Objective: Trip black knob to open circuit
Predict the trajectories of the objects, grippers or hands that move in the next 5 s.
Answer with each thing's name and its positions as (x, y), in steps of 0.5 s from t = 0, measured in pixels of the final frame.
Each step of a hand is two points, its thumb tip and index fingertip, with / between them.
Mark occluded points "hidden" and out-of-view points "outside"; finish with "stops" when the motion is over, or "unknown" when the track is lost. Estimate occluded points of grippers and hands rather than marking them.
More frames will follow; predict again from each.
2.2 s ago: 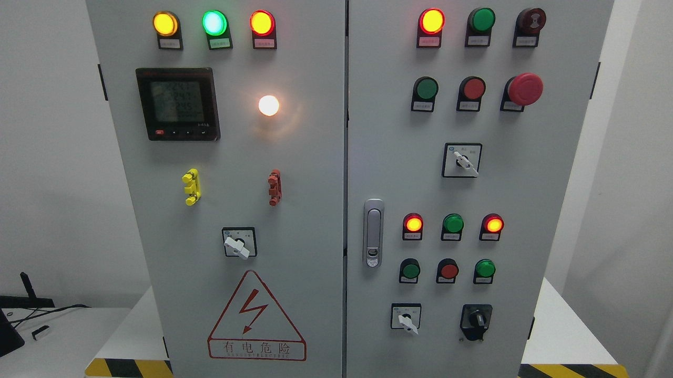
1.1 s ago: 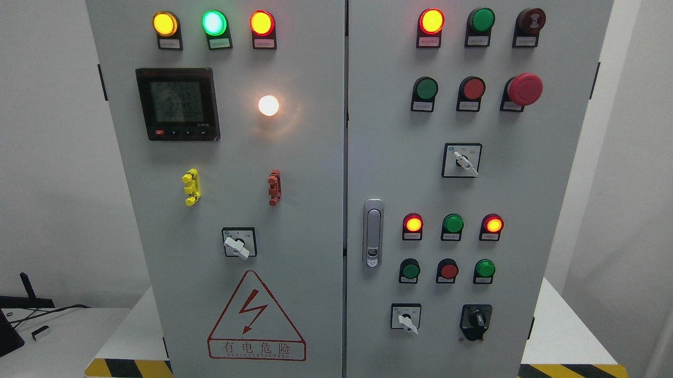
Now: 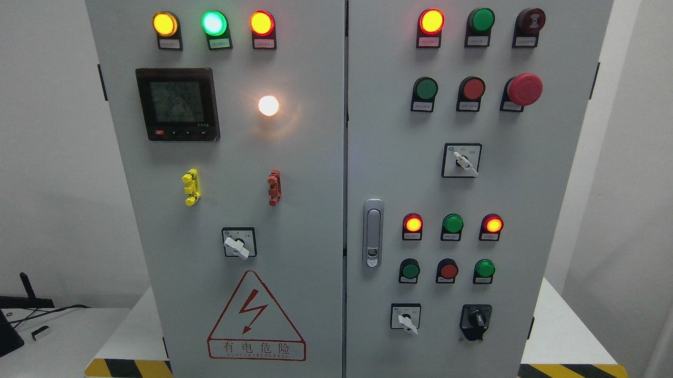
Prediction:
right hand: outside outside outside outside outside outside outside (504, 372)/(525, 359) (495, 370)/(514, 360) (490, 363)/(508, 354) (487, 355)/(504, 347)

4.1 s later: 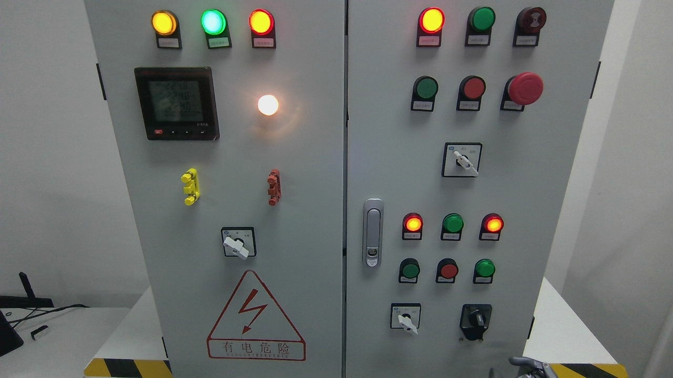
right hand: (492, 370)/(511, 360) (489, 361)/(507, 353) (486, 353)/(503, 345) (483, 345)/(499, 338) (481, 340)/(497, 334) (479, 337)/(495, 332) (477, 336)/(493, 331) stops

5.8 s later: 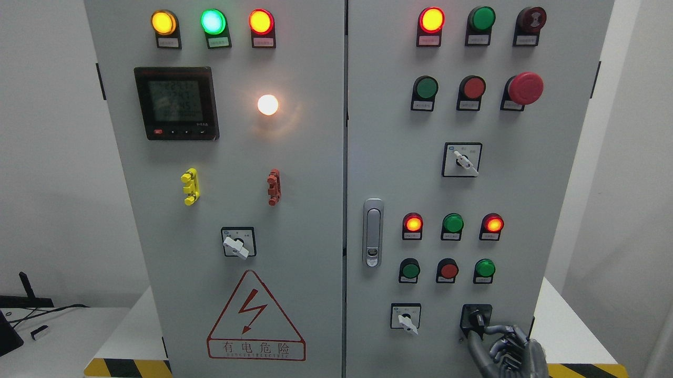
black rotary knob: (478, 322) (478, 322) (478, 322) (478, 322) (477, 322) (474, 321) (470, 321) (467, 320) stops
right hand: (471, 333)/(485, 330) (469, 334)/(484, 330) (469, 334)/(484, 331) (469, 333)/(483, 330) (468, 332)/(482, 329) (466, 332)/(480, 329) (462, 332)/(475, 329) (459, 332)/(472, 329) (457, 331)/(470, 328) stops

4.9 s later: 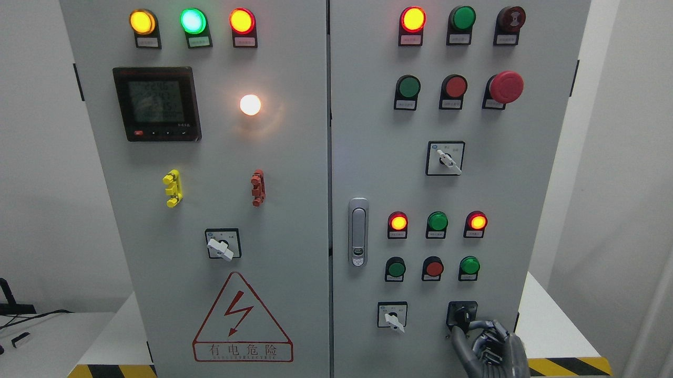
right hand: (455, 329)/(468, 325) (454, 329)/(467, 326) (452, 330)/(466, 326) (451, 329)/(465, 325) (450, 327)/(464, 324) (449, 327)/(462, 324) (446, 328)/(459, 323) (442, 328)/(459, 324) (436, 329)/(461, 324) stops

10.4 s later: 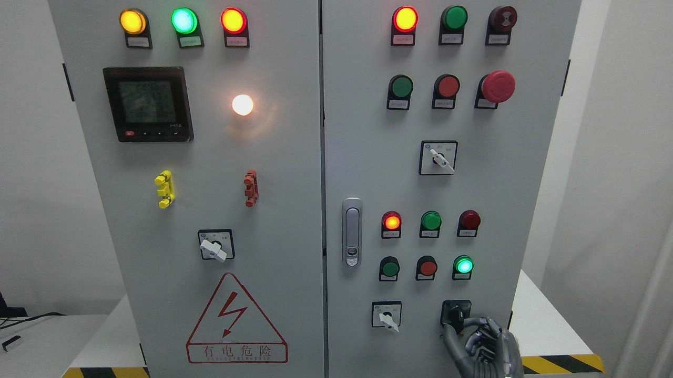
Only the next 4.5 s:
right hand: (447, 327)/(463, 321) (448, 327)/(464, 321) (448, 327)/(464, 321) (448, 327)/(464, 321) (448, 327)/(464, 321) (452, 328)/(468, 321) (456, 328)/(472, 322) (460, 328)/(475, 322) (463, 328)/(478, 320) (465, 328)/(482, 318)

